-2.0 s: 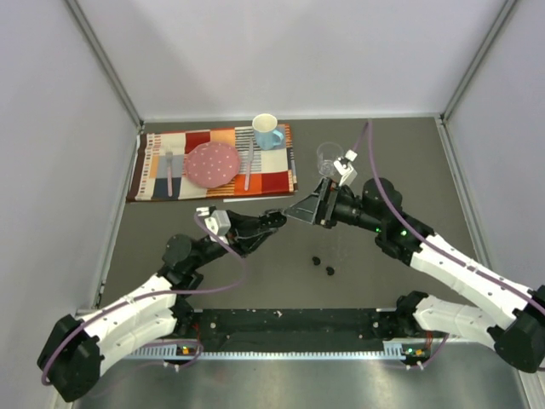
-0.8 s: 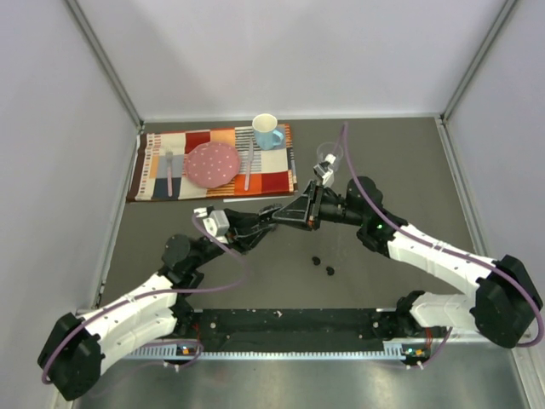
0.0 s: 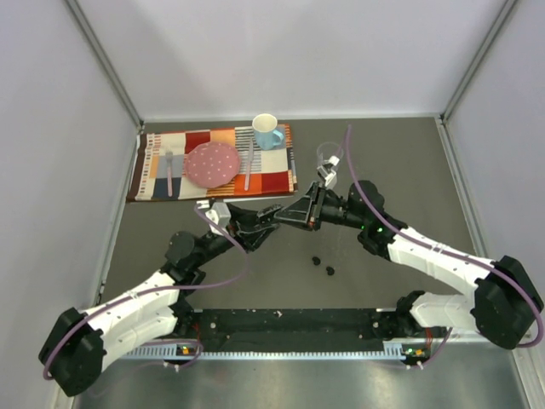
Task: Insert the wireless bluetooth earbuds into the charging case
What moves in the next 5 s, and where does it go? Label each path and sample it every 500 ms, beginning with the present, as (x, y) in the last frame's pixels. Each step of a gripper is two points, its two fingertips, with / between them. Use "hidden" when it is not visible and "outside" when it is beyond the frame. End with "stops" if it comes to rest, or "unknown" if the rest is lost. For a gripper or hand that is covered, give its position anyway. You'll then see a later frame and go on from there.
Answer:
robot's left gripper: (273, 213)/(279, 223) (273, 213)/(278, 222) (273, 215)/(277, 222) (271, 217)/(275, 224) (261, 217)/(266, 224) (259, 218)/(264, 224) (261, 220)/(265, 227) stops
robot's right gripper: (275, 215)/(277, 218) (277, 214)/(278, 217) (277, 214)/(278, 217) (275, 213)/(280, 222) (312, 221)/(323, 225) (334, 270)/(340, 272) (337, 267)/(341, 268) (335, 268)/(338, 269) (333, 269)/(335, 270) (329, 268)/(332, 269) (327, 268)/(329, 269)

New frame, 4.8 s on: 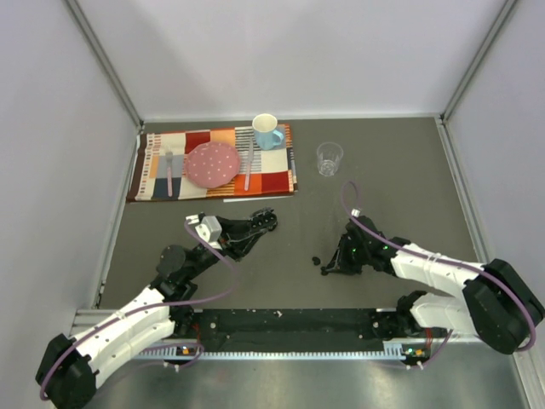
black charging case: (263, 218) (263, 218) (263, 218) (263, 218) (264, 219) (267, 224) (280, 235) (289, 244) (292, 247) stops
black earbud: (324, 271) (323, 271) (324, 271) (322, 271) (320, 266) (316, 235) (297, 230) (287, 237) (287, 243) (288, 246) hidden
robot's left gripper: (262, 221)/(267, 228) (262, 221)/(267, 228) (262, 221)/(267, 228) (262, 221)/(267, 228) (262, 221)/(267, 228) (264, 225)/(268, 232) (280, 237)/(282, 245) (287, 245)/(287, 253) (289, 247)/(289, 255) stops
robot's right gripper: (327, 268)/(330, 269) (326, 268)/(329, 269) (325, 267)/(328, 268) (324, 268)/(327, 269) (323, 267)/(323, 267) (319, 239)/(319, 239) (298, 219)/(298, 219) (292, 231)/(292, 231) (286, 240)/(286, 240) (284, 244)/(284, 244) (284, 246)/(284, 246)

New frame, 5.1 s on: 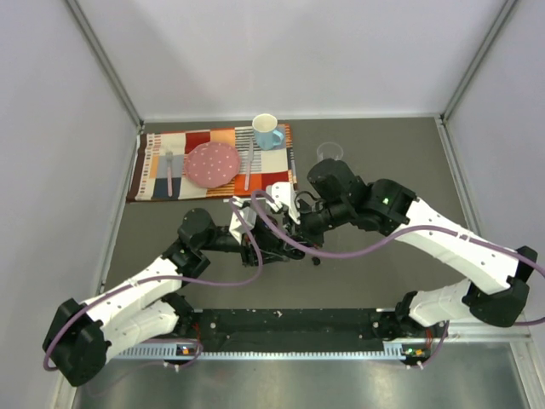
black charging case: (293, 251) (292, 248) (292, 245) (289, 243) (285, 237) (279, 231) stops
black earbud: hidden hidden hidden (286, 244) (282, 239) (276, 233) stops
robot's left gripper: (290, 249)/(289, 257) (290, 248)/(289, 256) (289, 242)/(289, 250) (288, 244)/(288, 252) (282, 238)/(283, 246) (276, 232)/(278, 241) stops
robot's right gripper: (284, 246)/(284, 246) (282, 248)/(282, 244) (283, 249)/(283, 236) (295, 225)/(305, 195) (326, 216)/(341, 213) (324, 244)/(332, 245) (321, 254)/(325, 255) (319, 258)/(323, 259) (315, 257)/(319, 258) stops

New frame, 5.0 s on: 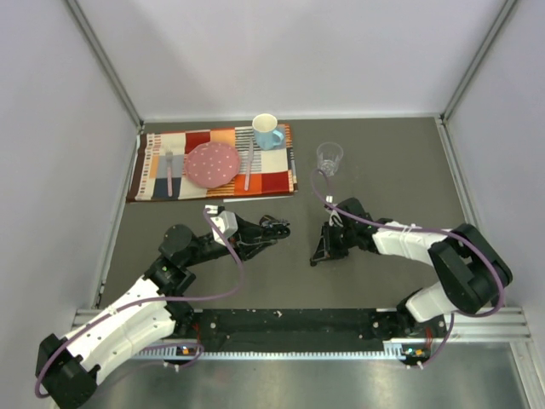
black earbud: (313, 262) (323, 251) (334, 251) (330, 254) (330, 254) (330, 254) (330, 254) (330, 253) (330, 248) (328, 243) (325, 238)
robot's right gripper: (314, 259)/(315, 259) (322, 249)/(322, 249) (338, 247)/(339, 247) (325, 240)/(335, 242) (324, 239)/(332, 242) (324, 253)/(331, 257) (324, 255)/(330, 260) (327, 254)/(333, 258) (333, 247)/(338, 250) (325, 235)/(331, 237) (322, 232)/(328, 233)

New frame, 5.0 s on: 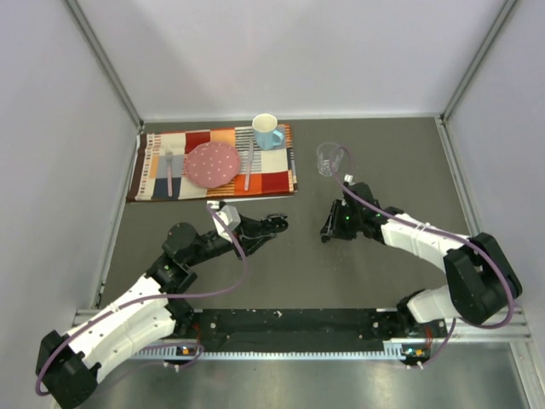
robot's right gripper: (322, 232)/(328, 233) (318, 235)/(323, 236) (321, 235)/(326, 236) (325, 236)/(329, 237) (329, 242)/(332, 243) (334, 240)/(338, 242) (317, 231)/(322, 233) (317, 234)/(321, 236) (322, 239)/(327, 240) (334, 234)/(339, 236) (336, 250)/(341, 252)

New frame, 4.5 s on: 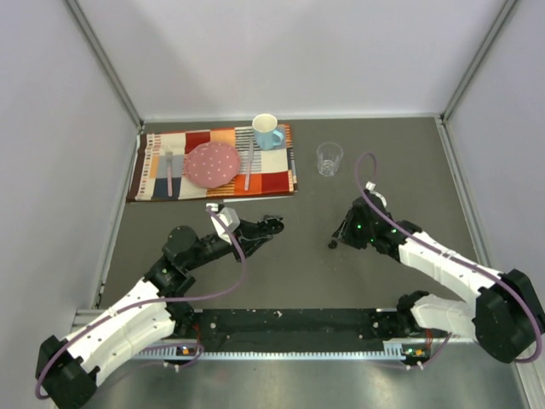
black charging case: (271, 225) (271, 225) (272, 226) (272, 226) (272, 226) (273, 227) (274, 229) (279, 233) (282, 236) stops
black earbud: (267, 227) (268, 227) (268, 227) (268, 228) (269, 228) (270, 229) (271, 230) (276, 235) stops
black earbud: (332, 245) (332, 244) (331, 244) (331, 243) (330, 232) (328, 210) (331, 209) (316, 227) (307, 234) hidden hidden
robot's left gripper: (268, 228)/(272, 235) (268, 228)/(272, 235) (269, 229)/(272, 236) (269, 229)/(273, 236) (269, 229)/(273, 236) (270, 230)/(274, 237) (272, 232)/(275, 239) (277, 235)/(280, 243) (279, 237)/(281, 245) stops
robot's right gripper: (335, 235)/(339, 237) (336, 249)/(340, 251) (335, 244)/(340, 247) (332, 242)/(334, 243) (335, 239)/(335, 239) (332, 206)/(332, 206) (334, 208)/(334, 208) (316, 229)/(316, 229) (304, 236)/(304, 236) (298, 238)/(298, 238) (295, 238)/(295, 238)

